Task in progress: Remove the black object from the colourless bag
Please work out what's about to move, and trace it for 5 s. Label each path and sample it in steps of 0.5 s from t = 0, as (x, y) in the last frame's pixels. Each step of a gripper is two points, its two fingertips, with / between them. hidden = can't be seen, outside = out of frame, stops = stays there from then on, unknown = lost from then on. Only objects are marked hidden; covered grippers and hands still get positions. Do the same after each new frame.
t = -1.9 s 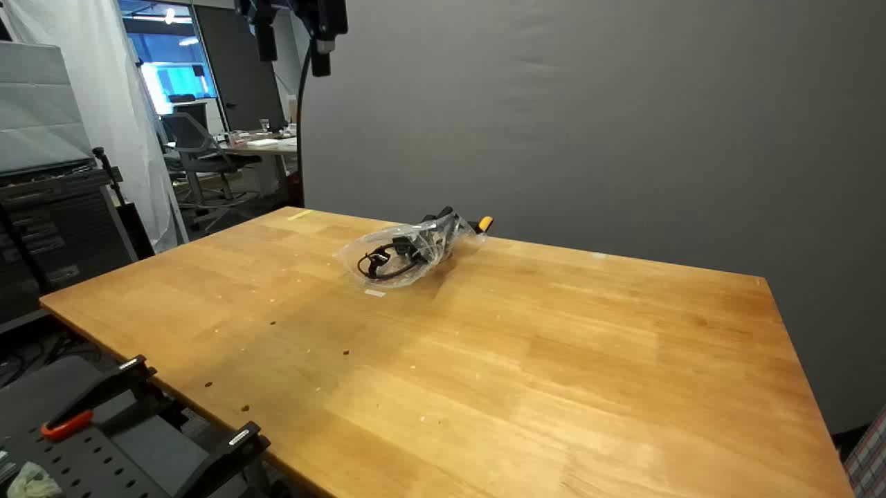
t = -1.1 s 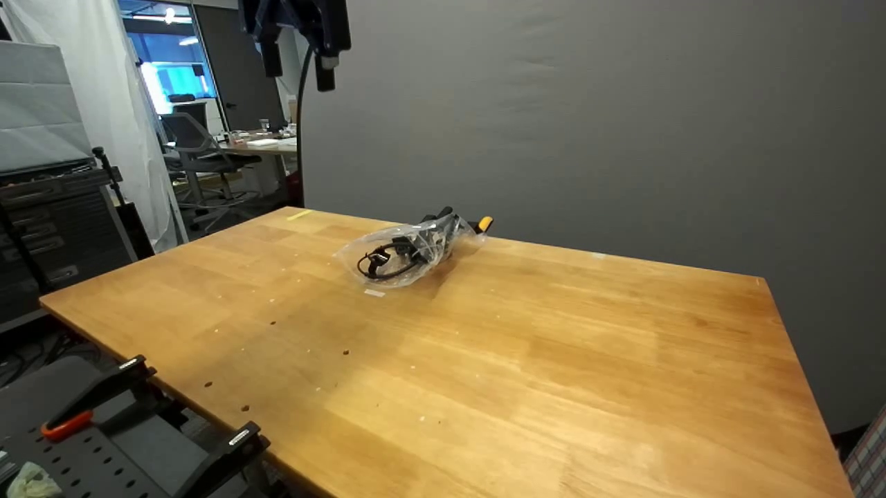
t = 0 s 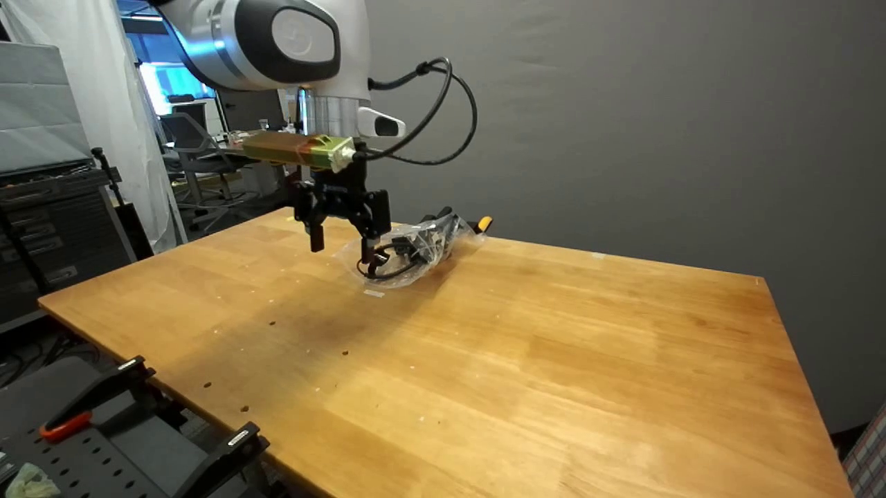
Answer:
gripper: (368, 262)/(321, 252) (411, 286)/(366, 279) (410, 275)/(368, 268) (411, 266)/(370, 258) (414, 277)/(376, 264) (417, 267)/(380, 253) (422, 275)/(386, 260) (414, 268)/(380, 252) (410, 267)/(376, 252) (410, 270)/(385, 258) (410, 268)/(398, 263)

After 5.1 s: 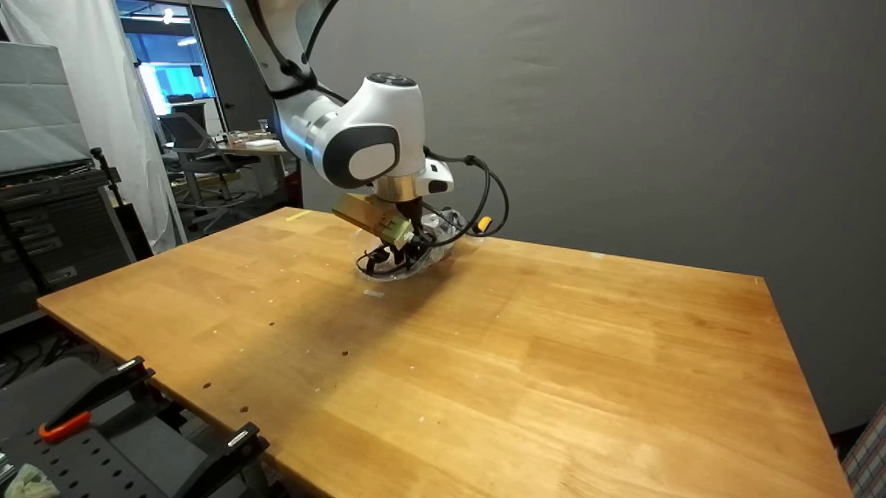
black cable harness: (403, 249) (407, 250) (408, 250) (405, 247) (398, 241) (374, 249) (333, 262) (278, 260) (244, 237) (256, 231) (280, 245)
clear plastic bag: (413, 245) (417, 246) (416, 246) (415, 243) (412, 239) (410, 241) (407, 248) (403, 256) stops
gripper: (411, 268)/(400, 263) (413, 269)/(410, 267) (413, 268)/(410, 266) (410, 262)/(406, 260) (406, 257)/(403, 256) (378, 245)/(374, 244) (328, 241)/(324, 240) (258, 206)/(254, 206) (235, 166)/(231, 167) (248, 173)/(244, 173) (277, 190)/(272, 190)

